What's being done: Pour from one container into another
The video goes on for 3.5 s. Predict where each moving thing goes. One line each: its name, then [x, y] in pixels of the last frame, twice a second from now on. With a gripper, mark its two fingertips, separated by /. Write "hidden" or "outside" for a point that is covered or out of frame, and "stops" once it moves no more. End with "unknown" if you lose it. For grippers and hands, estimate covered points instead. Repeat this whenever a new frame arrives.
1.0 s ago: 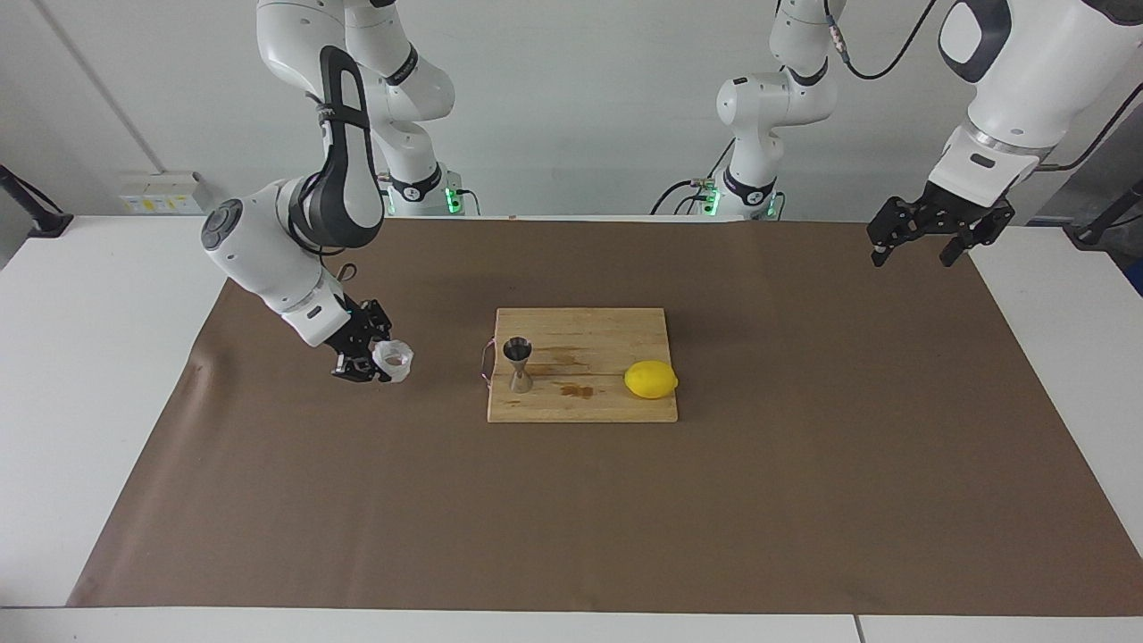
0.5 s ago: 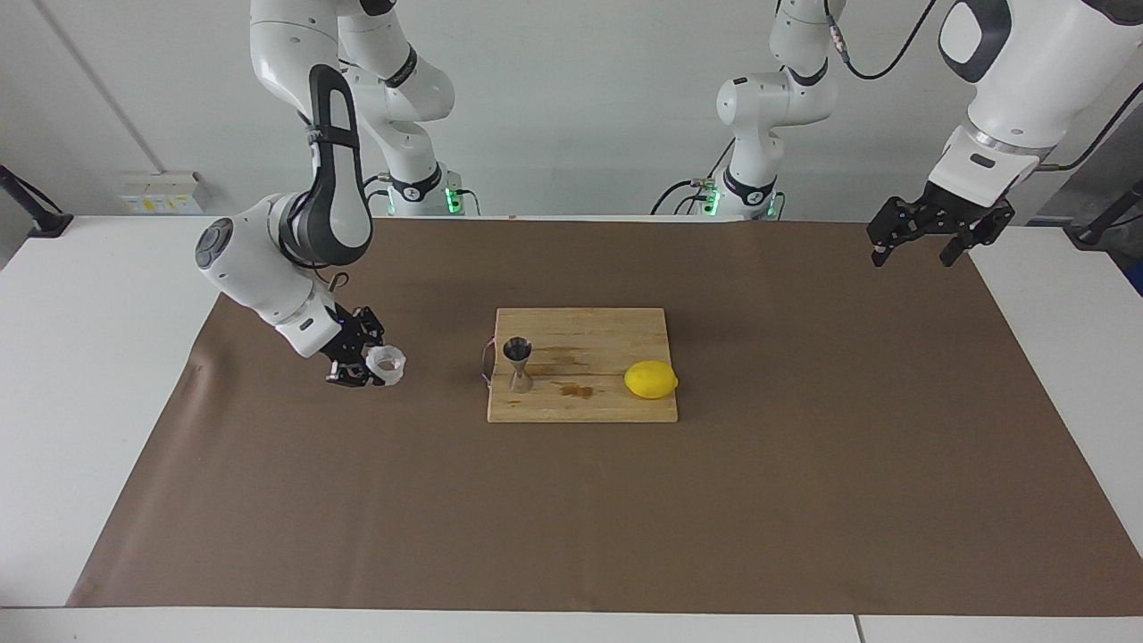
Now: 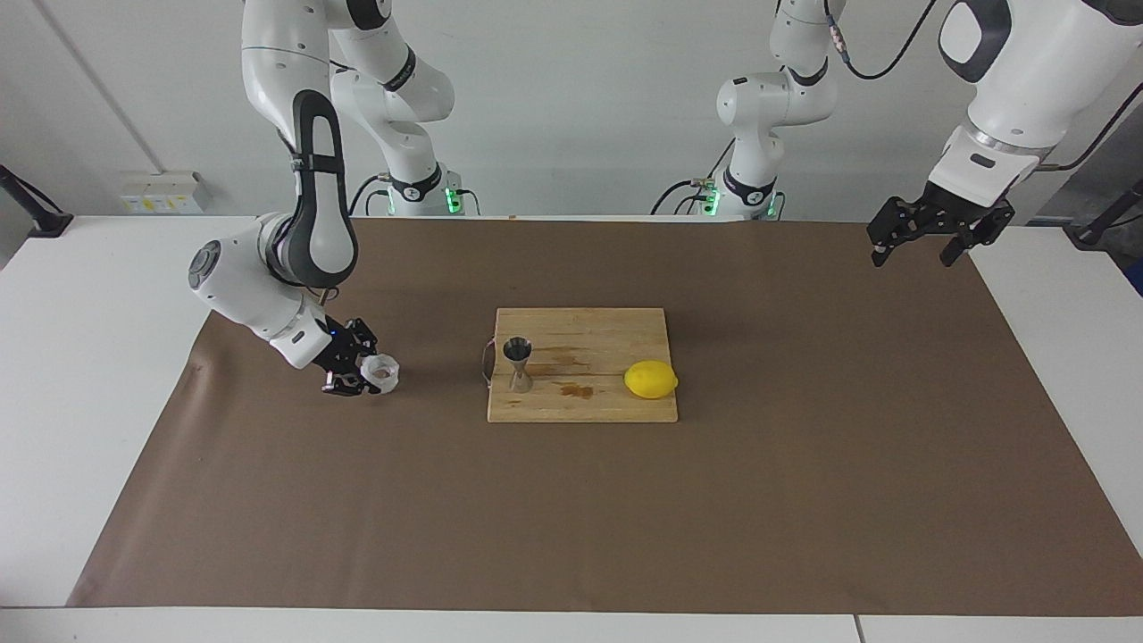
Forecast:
small white cup: [379, 373] [354, 373] stops
robot's right gripper: [363, 390]/[370, 368] [345, 393]/[356, 360] [323, 389]/[342, 348] [287, 362]/[327, 322] [270, 327]/[336, 307] [279, 275]/[339, 275] [265, 239]/[326, 245] [264, 237]/[326, 244]

